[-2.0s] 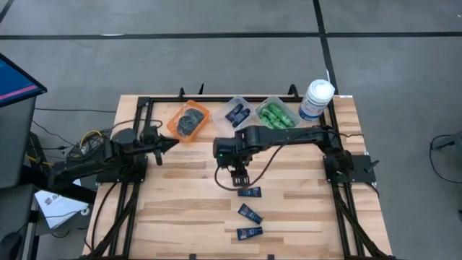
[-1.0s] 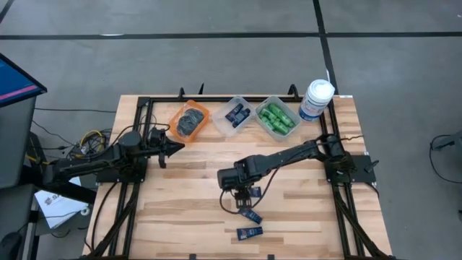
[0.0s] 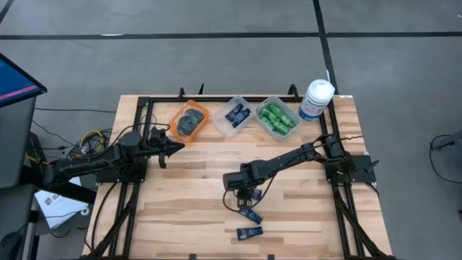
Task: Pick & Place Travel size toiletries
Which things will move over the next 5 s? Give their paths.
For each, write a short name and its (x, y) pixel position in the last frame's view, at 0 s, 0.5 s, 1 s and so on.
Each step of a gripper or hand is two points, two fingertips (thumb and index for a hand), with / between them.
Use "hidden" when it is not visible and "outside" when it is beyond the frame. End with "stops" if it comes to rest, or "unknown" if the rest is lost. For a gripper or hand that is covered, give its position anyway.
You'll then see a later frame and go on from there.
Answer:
dark blue toiletry tube: (250, 194) (246, 185) (236, 147) (227, 113) (226, 121) stops
robot's right gripper: (240, 195)/(241, 186) (239, 191)/(240, 186) (225, 153)/(226, 147) (218, 98)/(223, 95) (217, 110)/(222, 107) (220, 113)/(223, 111) (227, 158)/(232, 149) (241, 193)/(248, 182) (251, 223)/(259, 212) (254, 225)/(261, 214) (258, 222)/(264, 213)

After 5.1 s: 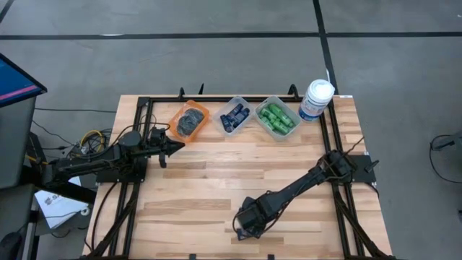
dark blue toiletry tube: hidden hidden hidden (250, 215) (250, 215) (250, 215) (248, 210) (247, 205) (231, 161) (227, 119) (227, 120)
robot's right gripper: (258, 221)/(263, 212) (261, 216)/(262, 211) (262, 216)/(263, 203) (257, 214)/(254, 200) (254, 215)/(250, 202) (258, 216)/(254, 203) (258, 214)/(254, 204) (256, 210)/(255, 204) (238, 174)/(239, 168) (234, 124)/(238, 120) (235, 125)/(239, 122)

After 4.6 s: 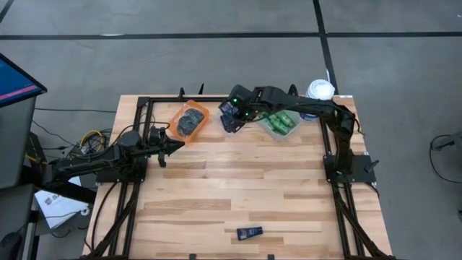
dark blue toiletry tube: (228, 113) (227, 122) (227, 124) stops
robot's right gripper: (236, 122)/(240, 118) (234, 125)/(238, 122) (233, 126)/(238, 123) (230, 122)/(236, 119) (233, 124)/(240, 117) (231, 187)/(233, 175) (246, 226)/(247, 211) (253, 238)/(253, 224) (252, 234)/(252, 227) (242, 214)/(242, 211) (225, 146)/(226, 143)

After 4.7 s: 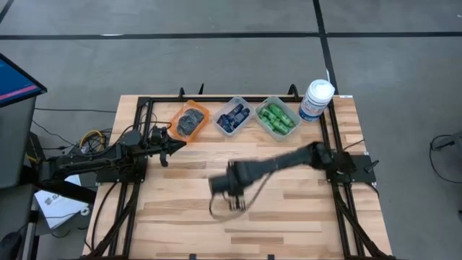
robot's right gripper: (234, 191)/(233, 187) (227, 125)/(229, 123) (231, 121)/(233, 119) (229, 117)/(234, 113) (228, 103)/(232, 96) (254, 108)/(255, 106) (272, 125)/(272, 125) (302, 119)/(302, 119) (294, 138)/(294, 138) (290, 144)/(290, 144) (289, 148)/(289, 148)

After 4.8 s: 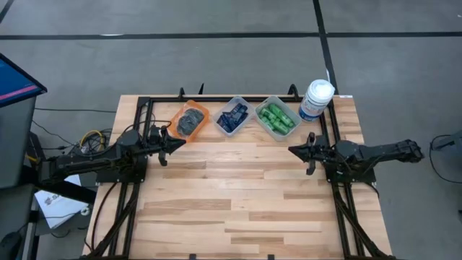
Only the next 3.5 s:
human hand: outside outside outside (1, 257)/(10, 251) (0, 253)/(8, 247) (0, 249)/(7, 242) (0, 245)/(5, 238) (0, 245)/(5, 238)

